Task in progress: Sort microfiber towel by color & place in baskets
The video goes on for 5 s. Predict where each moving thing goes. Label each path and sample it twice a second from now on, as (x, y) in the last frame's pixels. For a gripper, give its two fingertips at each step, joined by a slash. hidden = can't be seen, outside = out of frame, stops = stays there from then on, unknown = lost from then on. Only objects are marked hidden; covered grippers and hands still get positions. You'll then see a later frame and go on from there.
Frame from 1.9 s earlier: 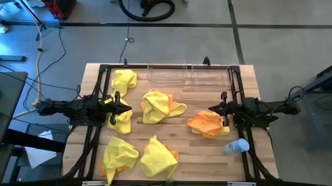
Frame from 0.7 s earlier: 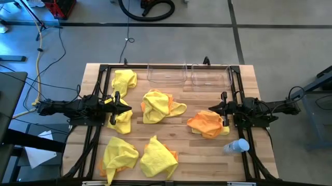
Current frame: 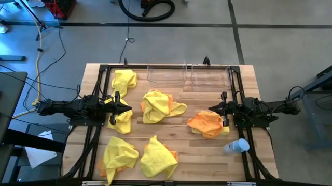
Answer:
orange towel: (206, 124) (206, 124) (206, 124) (206, 124) (206, 124) (206, 124) (206, 124) (208, 124) (209, 122) (211, 103) (211, 80)
robot's right gripper: (208, 108)/(208, 108) (208, 108)/(208, 108) (208, 108)/(208, 108) (209, 108)/(209, 108) (216, 92)/(216, 92) (210, 100)/(210, 100) (211, 118)/(216, 115) (209, 122)/(216, 119) (212, 121)/(213, 120) (217, 102)/(217, 102) (219, 70)/(219, 70)

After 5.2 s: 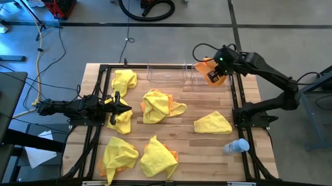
orange towel: (211, 71) (208, 76) (207, 80) stops
robot's left gripper: (132, 109)/(132, 109) (132, 109)/(132, 109) (132, 109)/(132, 109) (132, 109)/(132, 109) (132, 109)/(132, 109) (131, 107)/(131, 108) (132, 106)/(132, 106) (149, 104)/(149, 104) (156, 102)/(157, 103) (149, 95)/(154, 96) (149, 100)/(154, 102)
robot's right gripper: (216, 70)/(216, 70) (212, 76)/(212, 76) (209, 84)/(210, 83) (209, 83)/(213, 82) (215, 81)/(218, 81) (209, 95)/(209, 95) (207, 106)/(207, 106) (210, 115)/(210, 115) (208, 123)/(208, 123) (211, 122)/(211, 122) (210, 121)/(210, 121)

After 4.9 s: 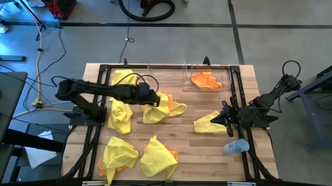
yellow towel: (156, 106) (156, 106) (160, 96) (168, 68) (167, 59) (167, 71) (168, 76) stops
robot's left gripper: (148, 98)/(154, 99) (152, 103)/(153, 103) (163, 90)/(163, 90) (164, 52)/(164, 52) (167, 45)/(167, 45) (167, 64)/(167, 64) (168, 73)/(169, 73) (165, 76)/(169, 76) (165, 78)/(169, 78) (168, 71)/(172, 72) (170, 89)/(173, 92)
robot's right gripper: (211, 121)/(211, 121) (210, 119)/(210, 119) (209, 114)/(209, 114) (209, 109)/(209, 109) (210, 105)/(210, 105) (210, 103)/(210, 103) (208, 105)/(208, 105) (208, 106)/(208, 106) (208, 107)/(208, 107) (207, 111)/(207, 111) (207, 110)/(207, 110)

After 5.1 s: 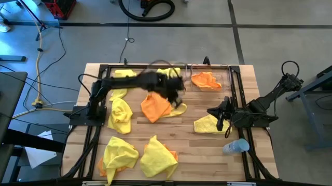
yellow towel: (213, 125) (213, 125) (213, 125) (213, 125) (210, 122) (197, 103) (178, 75) (168, 73) stops
robot's left gripper: (171, 95)/(175, 98) (164, 115)/(165, 119) (148, 115)/(149, 120) (137, 107)/(137, 112) (131, 104)/(131, 109) (131, 105)/(131, 110) (131, 103)/(131, 108) (132, 100)/(132, 104) (133, 97)/(135, 101) (134, 97)/(135, 102) (138, 103)/(139, 108)
robot's right gripper: (207, 111)/(207, 110) (200, 112)/(203, 106) (213, 122)/(219, 118) (212, 128)/(218, 127) (210, 126)/(211, 126) (197, 111)/(197, 111) (175, 76)/(176, 76) (173, 74)/(173, 74) (172, 76)/(174, 76) (173, 73)/(177, 71) (170, 90)/(174, 87)

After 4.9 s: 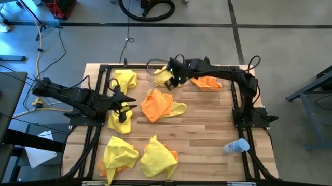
yellow towel: (120, 116) (120, 116) (120, 116) (120, 116) (120, 116) (121, 115) (129, 109) (147, 85) (160, 61) (164, 71) (163, 73)
robot's left gripper: (136, 101)/(138, 105) (143, 110)/(144, 115) (150, 108)/(152, 112) (137, 100)/(142, 102) (128, 112)/(132, 113) (124, 120)/(128, 120) (129, 114)/(129, 114) (142, 85)/(142, 85) (153, 62)/(153, 62) (157, 70)/(157, 70) (156, 75)/(156, 75)
robot's right gripper: (172, 83)/(176, 81) (168, 115)/(170, 111) (189, 126)/(190, 124) (211, 119)/(211, 117) (216, 117)/(217, 115) (216, 117)/(217, 115) (216, 116)/(216, 115) (214, 111)/(215, 110) (213, 105)/(214, 104) (214, 97)/(215, 96) (214, 95)/(215, 95)

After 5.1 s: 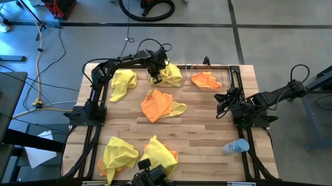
robot's left gripper: (156, 75)/(156, 75) (155, 75)/(156, 77) (156, 66)/(158, 69) (165, 70)/(168, 72) (164, 76)/(168, 77) (169, 71)/(172, 72) (180, 100)/(182, 104) (177, 113)/(179, 118) (159, 113)/(161, 117) (142, 111)/(143, 115) (138, 110)/(138, 114)
robot's right gripper: (214, 95)/(215, 95) (214, 95)/(215, 95) (214, 96)/(215, 95) (215, 96)/(216, 95) (214, 97)/(215, 96) (214, 100)/(215, 98) (214, 101)/(215, 100) (205, 105)/(207, 102) (180, 108)/(184, 102) (163, 106)/(167, 101) (158, 109)/(162, 106)

